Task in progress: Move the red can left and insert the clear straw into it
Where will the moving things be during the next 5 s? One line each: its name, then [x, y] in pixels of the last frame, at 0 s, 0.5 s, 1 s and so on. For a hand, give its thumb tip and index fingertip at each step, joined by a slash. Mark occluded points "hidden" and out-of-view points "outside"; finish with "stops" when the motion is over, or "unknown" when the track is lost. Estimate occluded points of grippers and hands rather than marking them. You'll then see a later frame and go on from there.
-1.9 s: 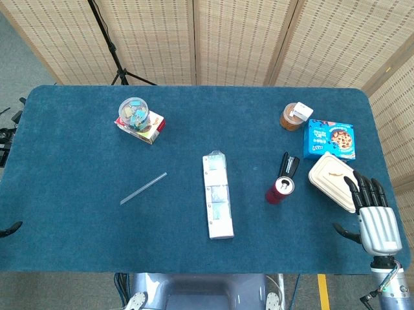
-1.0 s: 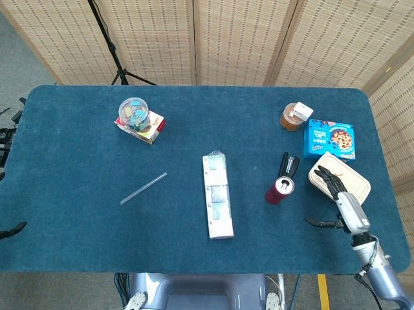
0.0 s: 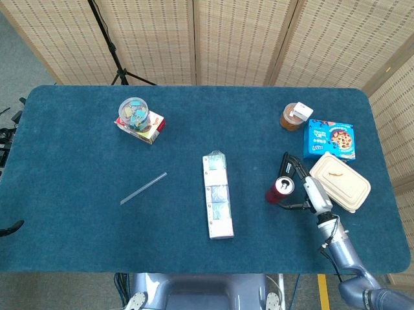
red soda can: [280, 191] [280, 191] [278, 191] [249, 185] [204, 194] [188, 201] stops
left robot hand: [23, 221]/[0, 172] [22, 221]/[0, 172] [22, 221]/[0, 172] [21, 221]/[0, 172] [23, 221]/[0, 172] [23, 221]/[0, 172] [23, 221]/[0, 172] [24, 221]/[1, 172] [26, 219]/[5, 170] [50, 206]/[36, 159] [82, 199]/[82, 156]
right robot hand: [278, 203]/[287, 160] [275, 197]/[280, 169] [273, 193]/[273, 175] [244, 190]/[242, 172] [201, 204]/[192, 184] [186, 210]/[175, 193] [190, 214]/[178, 194] [197, 218]/[182, 184] [234, 203]/[221, 158] [290, 216]/[283, 168] [311, 229]/[310, 182]

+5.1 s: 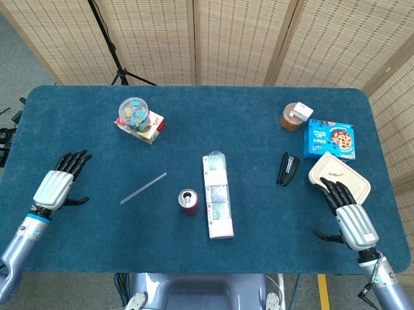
left robot hand: [89, 198]/[91, 156] [105, 199]/[114, 159] [111, 198]/[119, 159] [125, 197]/[127, 154] [140, 196]/[144, 160] [144, 198]/[146, 162] [137, 200]/[137, 165] [130, 196]/[130, 161] [125, 191]/[125, 155] [146, 185]/[148, 158] [156, 181]/[157, 163]

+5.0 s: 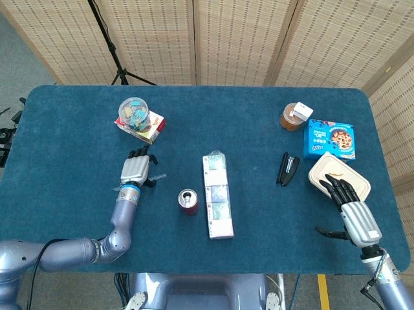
clear straw: [140, 182] [140, 182] [140, 182] [140, 183] [140, 180] [139, 179] [140, 175] [142, 171] [144, 173] [151, 180] [162, 192]
left robot hand: [156, 181]/[157, 163] [159, 181]/[159, 167] [161, 181]/[161, 170] [162, 181]/[162, 170] [161, 180]/[160, 175] [160, 180]/[160, 175] [159, 176]/[159, 171] [158, 171]/[159, 166] [151, 174]/[152, 168] [144, 184]/[146, 178] [151, 196]/[153, 190]

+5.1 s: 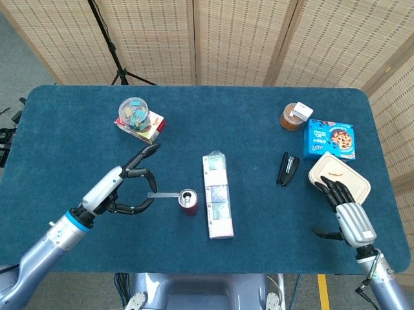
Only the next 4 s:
clear straw: [164, 195] [175, 195] [178, 195] [179, 194] [181, 194] [183, 195] [185, 195] [187, 197] [187, 198]
left robot hand: [153, 199]/[155, 192] [166, 198]/[168, 192] [169, 197]/[171, 191] [170, 196]/[172, 190] [173, 196]/[175, 190] [176, 193]/[178, 188] [179, 192]/[185, 178] [176, 189]/[183, 155] [167, 185]/[169, 138]

